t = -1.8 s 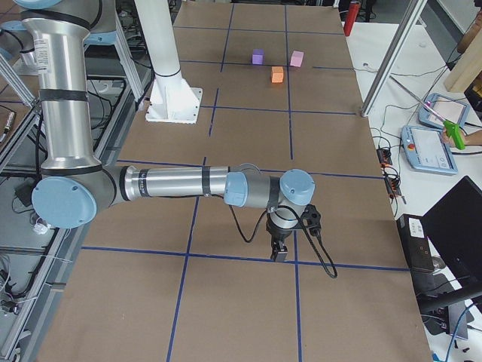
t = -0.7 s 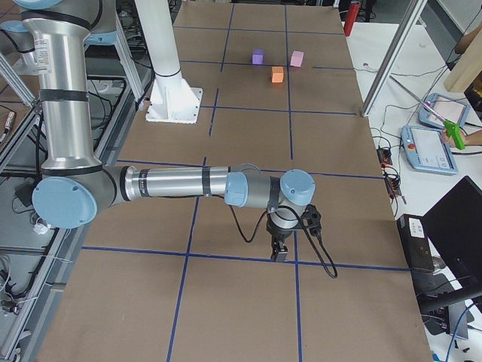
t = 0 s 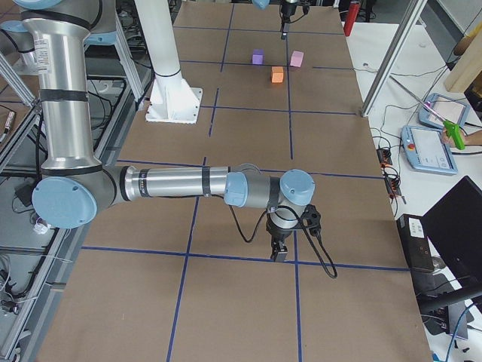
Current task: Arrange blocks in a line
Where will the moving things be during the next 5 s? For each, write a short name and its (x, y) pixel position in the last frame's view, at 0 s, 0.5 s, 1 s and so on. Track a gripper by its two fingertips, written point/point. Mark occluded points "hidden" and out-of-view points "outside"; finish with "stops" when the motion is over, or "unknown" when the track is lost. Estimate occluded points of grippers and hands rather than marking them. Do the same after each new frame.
orange block: (277, 75) (277, 75) (277, 75) (277, 75) (277, 75) (277, 75) (277, 74) (277, 65) (278, 40) (280, 34) (283, 32)
left gripper: (284, 39)/(282, 32) (278, 56)/(276, 49) (277, 65)/(275, 58) (279, 69)/(276, 61) (281, 74)/(278, 65) (280, 76)/(278, 69) (279, 77)/(278, 71) (279, 68)/(278, 62) (279, 41)/(279, 36) (282, 36)/(281, 31) (285, 33)/(284, 29)

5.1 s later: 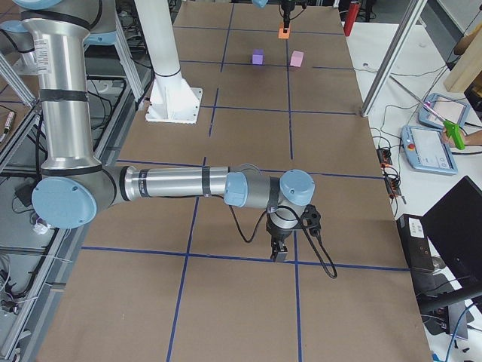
orange block: (284, 31) (281, 40) (279, 49) (277, 56) stops
left gripper: (285, 32)/(285, 28) (283, 42)/(282, 37) (280, 51)/(280, 46) (278, 58)/(278, 52) (277, 59)/(277, 54) (280, 48)/(280, 43) (285, 31)/(284, 26) (290, 14)/(289, 8) outside outside outside

